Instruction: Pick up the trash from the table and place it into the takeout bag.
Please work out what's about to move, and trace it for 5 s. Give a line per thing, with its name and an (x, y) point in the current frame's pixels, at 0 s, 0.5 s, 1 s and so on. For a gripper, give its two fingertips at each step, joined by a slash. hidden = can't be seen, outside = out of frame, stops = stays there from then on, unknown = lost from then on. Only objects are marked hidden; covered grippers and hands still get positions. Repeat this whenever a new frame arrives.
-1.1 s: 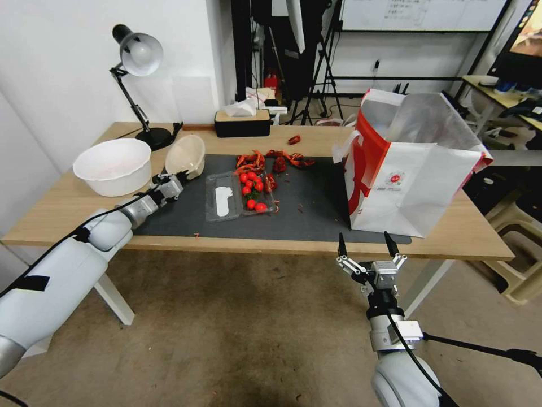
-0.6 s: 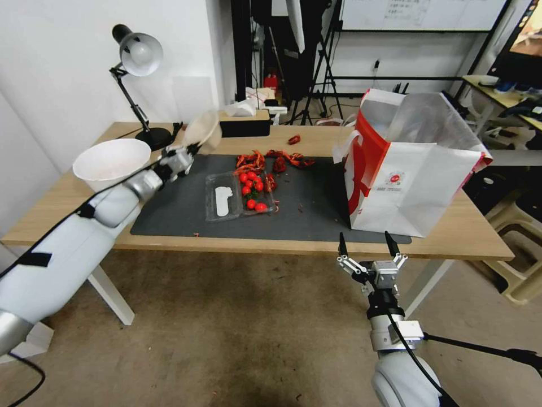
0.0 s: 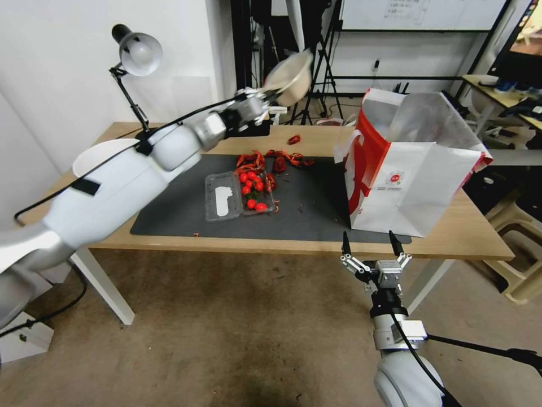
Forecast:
beige plastic bowl: (290, 78) (389, 62) (419, 98) hidden hidden hidden hidden hidden hidden hidden hidden
robot's left gripper: (280, 91)/(280, 91) (375, 74)/(375, 74) (407, 108)/(407, 108) (403, 102)/(406, 121) (312, 65)/(342, 94) (236, 95)/(269, 112) (207, 121)/(243, 133) (166, 163)/(205, 169) (165, 194)/(203, 197) (157, 204)/(195, 208) (159, 223)/(197, 227)

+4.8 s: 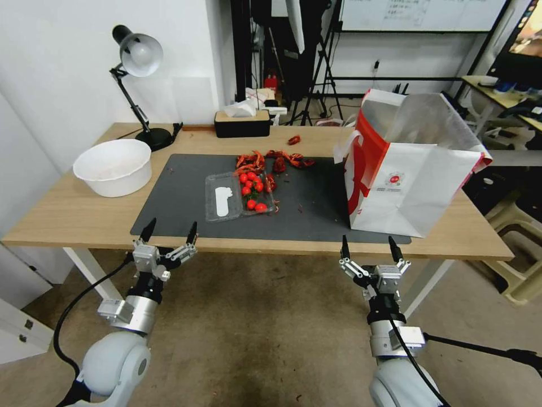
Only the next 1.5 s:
robot's left gripper: (156, 215)/(194, 219) (157, 226)/(195, 230) (154, 228)/(192, 231) unknown

